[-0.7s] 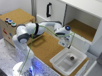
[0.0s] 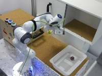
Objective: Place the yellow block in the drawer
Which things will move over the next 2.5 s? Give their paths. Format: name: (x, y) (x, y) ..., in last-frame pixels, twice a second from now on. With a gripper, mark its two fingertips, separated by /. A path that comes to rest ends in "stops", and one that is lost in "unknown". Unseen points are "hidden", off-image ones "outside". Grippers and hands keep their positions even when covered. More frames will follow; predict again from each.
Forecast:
yellow block: (50, 32) (40, 28) (32, 27) hidden hidden (26, 33)
gripper: (51, 31)/(49, 30) (42, 27)/(40, 27) (33, 25)/(32, 26) (29, 27)/(27, 28) (27, 31)/(26, 31) (29, 28)/(25, 31)

